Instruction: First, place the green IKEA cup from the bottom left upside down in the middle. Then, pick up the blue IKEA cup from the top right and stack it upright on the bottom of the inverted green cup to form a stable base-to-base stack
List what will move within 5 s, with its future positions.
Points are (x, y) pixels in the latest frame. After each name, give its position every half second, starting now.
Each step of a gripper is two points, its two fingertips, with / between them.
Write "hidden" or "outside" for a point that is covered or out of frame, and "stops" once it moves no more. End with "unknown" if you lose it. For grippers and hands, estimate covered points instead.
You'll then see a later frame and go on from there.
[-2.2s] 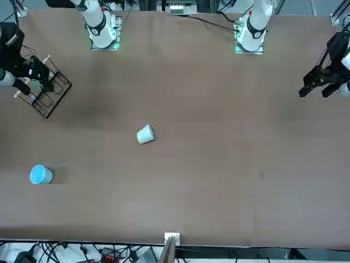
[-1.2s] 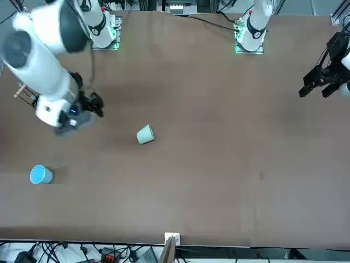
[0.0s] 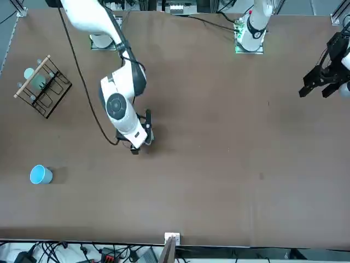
pale green cup: (145, 135) (145, 135) (145, 135) (145, 135) (145, 135) (145, 135) (145, 135) (143, 137) (134, 141) (110, 139) (94, 137)
left gripper: (135, 153)/(137, 127) (141, 153)/(137, 124) (144, 150)/(137, 123) (145, 148)/(137, 124) (145, 146)/(138, 126) (145, 145)/(139, 128) (144, 144)/(139, 129) (142, 146)/(137, 131) (133, 149)/(129, 133) (107, 148)/(107, 131) (82, 141)/(90, 126)

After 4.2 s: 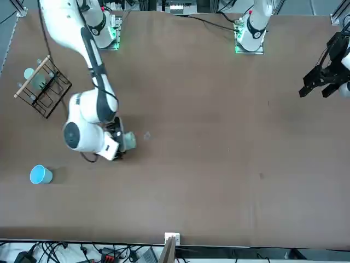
pale green cup: (127, 142) (94, 137) hidden hidden (83, 122) (87, 122) (89, 124) hidden (90, 124) stops
left gripper: (125, 151)/(121, 134) (89, 145)/(94, 128) (75, 137)/(85, 124) (71, 130)/(84, 119) (76, 126)/(89, 116) (80, 126)/(93, 116) (81, 128)/(96, 116) (74, 129)/(95, 113) (57, 138)/(80, 122) (36, 152)/(60, 133) (23, 170)/(46, 151)

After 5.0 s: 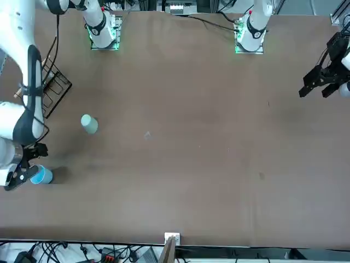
blue cup: (41, 175) (41, 175) (41, 175) (41, 175) (42, 171) (47, 154) (57, 134) (68, 121) (72, 117) (75, 115) (78, 114)
left gripper: (23, 170)/(46, 151) (28, 177)/(50, 158) (34, 183)/(53, 164) (37, 182)/(52, 167) (38, 177)/(51, 164) (43, 161)/(56, 147) (52, 141)/(67, 128) (61, 125)/(77, 116) (65, 120)/(82, 113) (68, 118)/(85, 112) (71, 117)/(88, 111)

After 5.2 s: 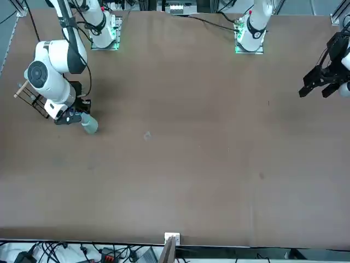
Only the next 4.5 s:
left gripper: (72, 116)/(89, 111) (72, 117)/(89, 111) (72, 117)/(89, 111) (71, 117)/(91, 111) (70, 117)/(93, 111) (69, 118)/(95, 110) (62, 116)/(87, 110) (52, 118)/(78, 114) (43, 116)/(68, 113) (37, 113)/(60, 112)

